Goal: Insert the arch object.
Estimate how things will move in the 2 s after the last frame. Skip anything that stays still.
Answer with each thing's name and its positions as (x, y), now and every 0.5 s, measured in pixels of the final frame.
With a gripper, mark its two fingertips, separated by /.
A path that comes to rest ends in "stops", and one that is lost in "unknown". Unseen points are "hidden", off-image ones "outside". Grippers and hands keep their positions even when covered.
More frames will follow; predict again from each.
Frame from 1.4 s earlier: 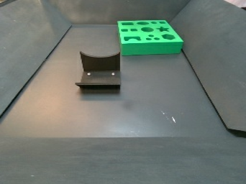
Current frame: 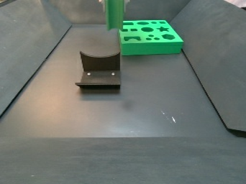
green arch peg: (115, 13) (125, 21) (131, 23) (132, 25) (132, 27)
robot gripper: (104, 12)/(125, 12) (115, 19)/(135, 19) (121, 22)/(140, 21) (122, 24)/(141, 23) (123, 25)/(142, 25)

